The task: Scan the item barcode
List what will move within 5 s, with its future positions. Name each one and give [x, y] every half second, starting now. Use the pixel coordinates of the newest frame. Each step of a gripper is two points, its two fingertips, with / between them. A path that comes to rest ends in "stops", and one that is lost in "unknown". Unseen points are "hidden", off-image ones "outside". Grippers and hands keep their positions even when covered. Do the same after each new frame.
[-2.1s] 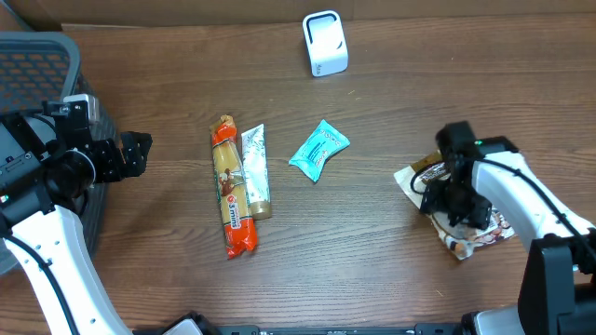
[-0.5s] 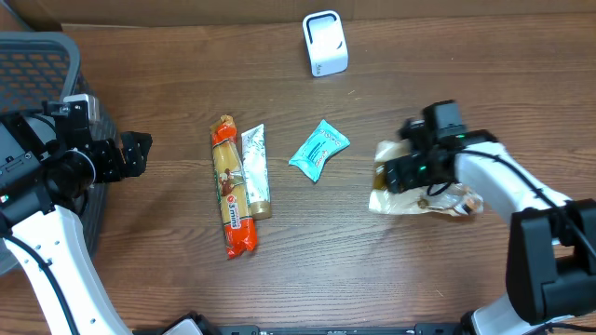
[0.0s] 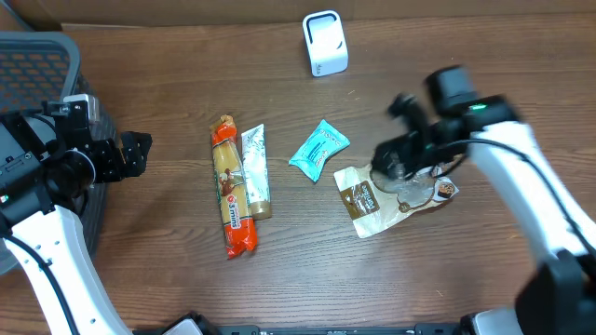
beige and brown food pouch: [395, 188] [395, 188] [395, 188] [375, 181] [371, 172] [372, 168] [365, 169] [350, 168] [342, 173] [353, 141] [360, 89]
teal wipes packet: [319, 150] [319, 150] [319, 150] [319, 150] [319, 150] [319, 150] [319, 150] [310, 147] [302, 145] stops
robot's right gripper: [375, 169]/[411, 154] [462, 193]/[488, 214] [435, 196]/[450, 210] [416, 184]/[416, 184] [411, 148]/[427, 154] [398, 162]/[418, 175] [386, 155]/[400, 169] [357, 162]/[361, 166] [354, 166]/[354, 166] [365, 139]/[365, 139] [366, 108]/[366, 108]

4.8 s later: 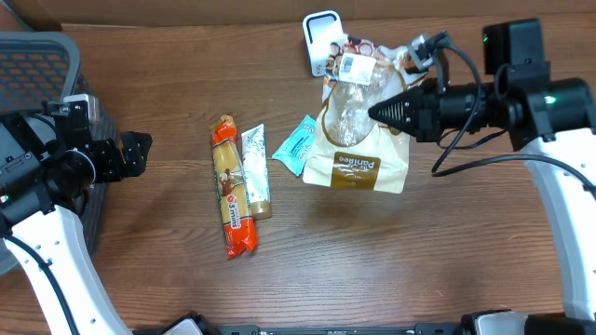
beige and brown food pouch: [362, 115] [358, 48] [365, 26] [367, 20] [361, 26] [358, 32] [358, 32] [396, 48] [444, 69] [463, 102] [483, 136]
robot's right gripper: [371, 114]/[371, 114] [370, 42]/[370, 42] [364, 17]/[364, 17] [365, 23]/[365, 23] [359, 31]/[359, 31] [354, 35]/[354, 35] [358, 35]/[358, 35] [349, 45]/[349, 45] [451, 56]/[451, 56] [512, 108]/[512, 108] [506, 149]/[525, 183]

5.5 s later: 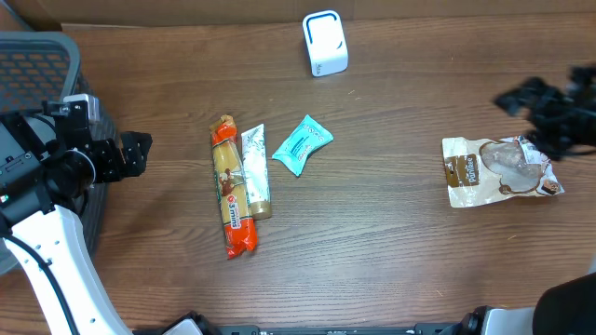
teal wipes packet: [302, 145] [302, 145] [302, 145] [303, 137] [332, 150] [349, 166] [348, 175] [347, 184] [346, 188] [348, 189] [354, 193]
robot's right gripper: [486, 100]/[518, 129] [332, 130]/[358, 139] [297, 158]/[314, 162] [299, 146]/[312, 151] [318, 156]/[318, 156] [398, 182]/[399, 182] [395, 196]/[396, 196] [346, 197]/[364, 186] [317, 165]/[346, 152] [327, 175]/[354, 171] [352, 183]/[361, 181]

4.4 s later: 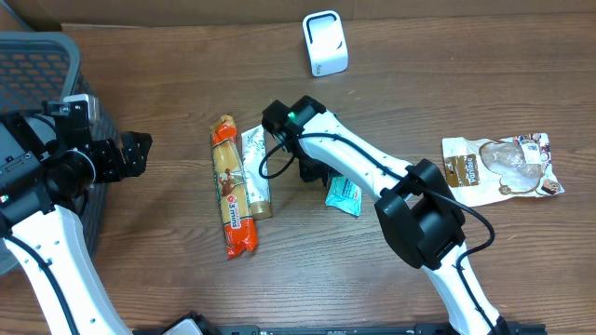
teal wipes packet: [346, 188] [354, 193] [354, 193] [301, 167] [311, 180] [316, 185] [317, 185] [319, 177] [319, 172] [318, 172] [308, 172]
robot's right gripper: [327, 173]/[354, 168] [347, 182]/[359, 179] [349, 179]/[349, 179] [291, 153]/[291, 153] [321, 178]/[322, 178] [356, 155]/[368, 159] [296, 192]/[312, 190] [307, 205]/[328, 201] [337, 172]/[359, 172] [350, 161]/[369, 166] [307, 174]/[319, 178]

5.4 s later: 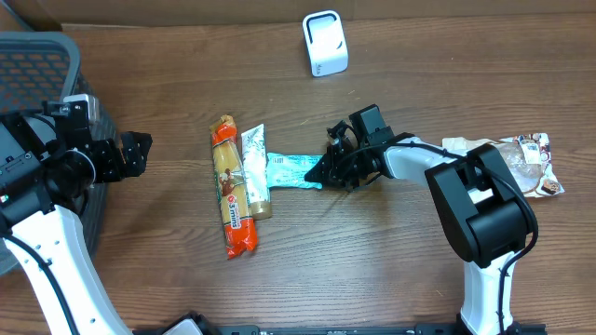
teal wipes packet: [295, 171] [325, 135] [351, 114] [355, 109] hidden [331, 15] [331, 22] [333, 25] [339, 47] [358, 94] [378, 141]
robot's right gripper: [309, 179]/[310, 180] [339, 146]/[339, 146] [374, 134]/[374, 133] [368, 104]/[368, 104] [356, 31]/[356, 31] [344, 23]/[344, 22] [348, 21]/[348, 21] [348, 21]/[348, 21] [354, 37]/[354, 37] [388, 70]/[388, 70] [391, 142]/[391, 142]

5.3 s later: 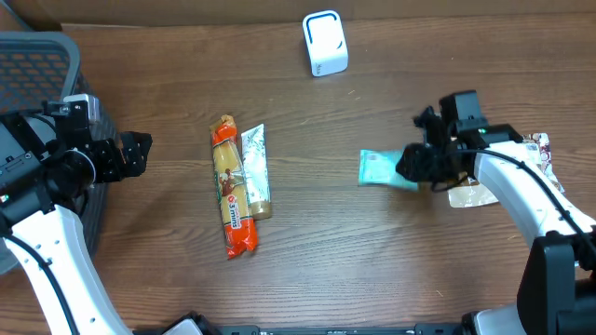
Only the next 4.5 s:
white tube with gold cap: [256, 171] [256, 171] [256, 171] [256, 171] [255, 171] [258, 173] [271, 178] [288, 171] [323, 152] [333, 142]
robot's right gripper: [399, 171]/[414, 172] [386, 144]/[424, 147] [291, 139]/[322, 135] [252, 165]/[283, 164] [242, 172]/[266, 169] [249, 174]/[267, 172] [271, 195]/[295, 191] [282, 201]/[284, 201] [347, 154]/[349, 153] [353, 168]/[354, 167]

